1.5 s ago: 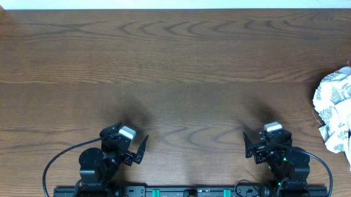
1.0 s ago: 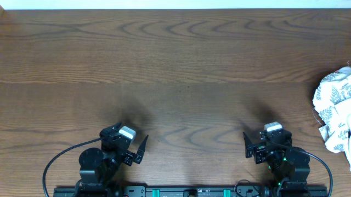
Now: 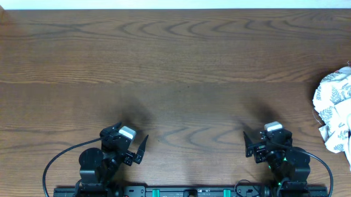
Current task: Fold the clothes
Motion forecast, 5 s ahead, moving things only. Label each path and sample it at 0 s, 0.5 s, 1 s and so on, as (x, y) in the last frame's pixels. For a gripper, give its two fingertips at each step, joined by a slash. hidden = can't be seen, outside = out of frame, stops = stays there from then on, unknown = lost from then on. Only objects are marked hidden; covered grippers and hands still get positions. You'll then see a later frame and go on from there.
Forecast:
white T-shirt with robot print: (346, 120) hidden hidden hidden hidden hidden hidden hidden (346, 120) (346, 120) (342, 106)
robot's right gripper: (245, 132)/(272, 125) (237, 130)/(264, 118) (245, 116)/(273, 109) (247, 81)/(274, 79) (251, 76)/(278, 81) (305, 87)/(331, 108) outside outside outside outside outside

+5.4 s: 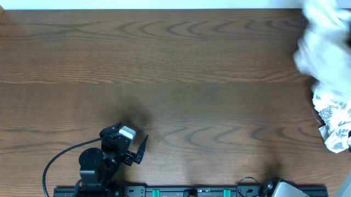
white T-shirt with robot print: (328, 48) (214, 57) (219, 71) (222, 49) (212, 54) (194, 67) (183, 82) (204, 82) (225, 82) (211, 92) (211, 92)
robot's left gripper: (123, 123)/(148, 136) (123, 122)/(148, 136) (123, 122)/(148, 136) (123, 122)/(148, 136) (123, 119)/(148, 134) (126, 112)/(151, 129) (127, 111)/(152, 128) (130, 114)/(153, 130) (130, 115)/(154, 130) stops
robot's right gripper: (341, 13)/(341, 13) (252, 9)/(252, 9) (237, 27)/(237, 27) (209, 6)/(209, 6) (213, 27)/(213, 27) (188, 31)/(188, 31) (196, 34)/(196, 34) (265, 6)/(265, 6) (251, 2)/(251, 2) (170, 33)/(195, 28) (201, 66)/(223, 61)

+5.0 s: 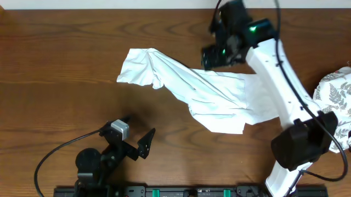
white T-shirt with robot print: (211, 92) (211, 92) (211, 92) (198, 62) (218, 47) (211, 68) (197, 79) (183, 89) (181, 85) (195, 67) (199, 64)
robot's right gripper: (201, 66)/(223, 61) (198, 90)/(212, 85) (208, 72)/(208, 72) (217, 31)/(217, 31) outside (192, 50)/(192, 50) (190, 72)/(204, 58) (198, 91)/(212, 88) (197, 78)/(197, 78) (206, 3)/(206, 3) (196, 11)/(196, 11)

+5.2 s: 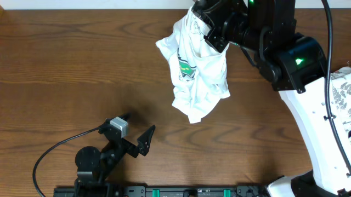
white T-shirt with robot print: (196, 65) (250, 56) (254, 68) (232, 74) (205, 69) (177, 64) (168, 63) (166, 65) (164, 66) (166, 67) (167, 79)
robot's left gripper: (132, 113)/(154, 127) (132, 113)/(154, 127) (131, 113)/(154, 127) (131, 113)/(153, 127) (136, 116)/(157, 132) (133, 119)/(155, 131) (119, 117)/(144, 123) (118, 115)/(142, 117) (126, 100)/(151, 100) (156, 98)/(159, 98) (154, 85)/(155, 86)
robot's right gripper: (196, 12)/(196, 12) outside outside (164, 11)/(164, 11) (147, 36)/(147, 36) (146, 29)/(146, 29) outside outside outside outside outside

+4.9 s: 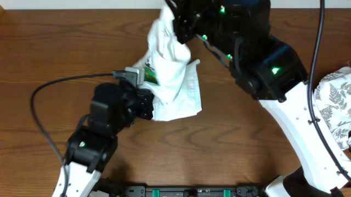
white T-shirt with robot print: (169, 74) (151, 102) (132, 90) (113, 82) (100, 80) (92, 81) (87, 78) (87, 80) (89, 82) (134, 70) (155, 68)
robot's left gripper: (155, 88)/(156, 88) (147, 68)/(148, 68) (115, 49)/(116, 49) (87, 35)/(88, 35) (59, 27)/(60, 27) (54, 25)/(55, 25) (44, 21)/(45, 21) (37, 21)/(38, 20) (44, 24)/(45, 24) (68, 38)/(69, 38) (80, 48)/(81, 48)
robot's right gripper: outside (188, 36)/(200, 30) (178, 71)/(187, 62) (151, 96)/(155, 80) (133, 97)/(138, 79) (130, 105)/(134, 86) (114, 102)/(121, 82) (115, 86)/(124, 73) (128, 77)/(128, 77) (210, 24)/(210, 24) (232, 28)/(232, 28)

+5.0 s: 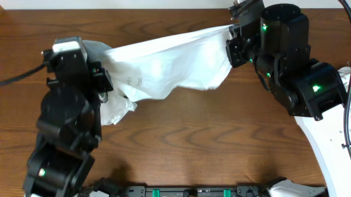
white T-shirt with robot print: (155, 68) (167, 85) (179, 101) (184, 96) (195, 97) (195, 97) (195, 97) (194, 97) (188, 94) (182, 92) (176, 90)
robot's left gripper: (80, 48)/(81, 48) (95, 65)/(96, 65) (113, 58)/(114, 58) (113, 38)/(139, 36) (91, 45)/(123, 41) (133, 41)/(155, 42) (154, 62)/(156, 63) (140, 70)/(141, 70) (115, 77)/(116, 76) (94, 84)/(95, 84) (97, 64)/(106, 62)
robot's right gripper: (232, 28)/(232, 28) (266, 42)/(266, 42) (267, 44)/(267, 44) (255, 38)/(255, 38) (253, 38)/(270, 35) (254, 44)/(273, 44) (241, 45)/(258, 45) (241, 45)/(256, 45) (242, 46)/(256, 46) (239, 54)/(247, 55) (227, 83)/(227, 83)

